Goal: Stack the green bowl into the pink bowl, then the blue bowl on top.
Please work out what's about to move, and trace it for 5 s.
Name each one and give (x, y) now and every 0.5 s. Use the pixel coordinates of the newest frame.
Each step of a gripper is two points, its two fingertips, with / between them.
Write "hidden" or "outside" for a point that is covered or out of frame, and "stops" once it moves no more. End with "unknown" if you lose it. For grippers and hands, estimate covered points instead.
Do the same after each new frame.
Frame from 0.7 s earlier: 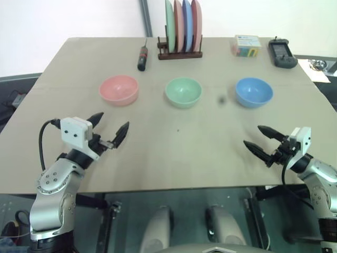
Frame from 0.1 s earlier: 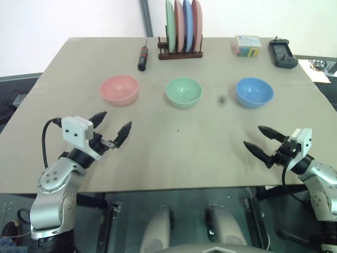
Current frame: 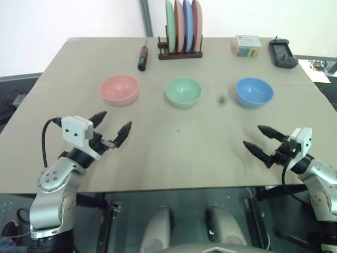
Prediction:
pink bowl: (120, 90) (120, 90) (120, 90) (119, 89) (141, 101) (157, 108) (170, 114) (183, 119) stops
green bowl: (184, 92) (184, 92) (184, 92) (184, 92) (185, 92) (185, 91) (185, 90) (185, 89) (185, 89) (185, 89) (184, 83)
left gripper: (107, 111)/(132, 121) (116, 100)/(138, 107) (117, 92)/(142, 104) (125, 95)/(138, 102) (146, 110)/(153, 116) (155, 110)/(162, 122) (160, 107)/(168, 124) (165, 103)/(174, 127) (127, 113)/(145, 130) (104, 125)/(128, 136) (97, 125)/(124, 135)
right gripper: (258, 125)/(243, 141) (243, 114)/(228, 133) (239, 107)/(222, 127) (241, 107)/(223, 127) (240, 107)/(221, 128) (238, 105)/(220, 126) (236, 103)/(219, 125) (234, 101)/(219, 123) (209, 92)/(208, 114) (188, 88)/(197, 108) (187, 96)/(191, 104)

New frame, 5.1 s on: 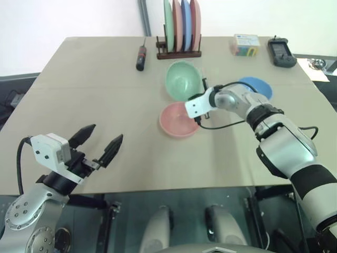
green bowl: (183, 81) (174, 70) (173, 82) (181, 113) (181, 116) (181, 116) (181, 116) (181, 116) (180, 117) (177, 121) (177, 119)
blue bowl: (254, 92) (254, 92) (254, 92) (254, 92) (254, 92) (255, 92) (252, 87) (220, 73) (177, 85) (175, 125) (176, 120)
left gripper: (96, 124)/(123, 134) (102, 123)/(127, 136) (110, 119)/(132, 136) (120, 114)/(138, 133) (133, 108)/(148, 129) (145, 104)/(159, 126) (146, 104)/(159, 126) (137, 108)/(150, 130) (123, 115)/(137, 136) (118, 118)/(133, 138) (106, 125)/(123, 143)
right gripper: (188, 99)/(190, 103) (181, 91)/(183, 95) (181, 97)/(184, 104) (193, 99)/(198, 117) (216, 77)/(213, 102) (242, 86)/(231, 101) (243, 96)/(237, 105) (217, 87)/(211, 95) (175, 83)/(170, 99) (170, 86)/(172, 113) (220, 105)/(218, 126)

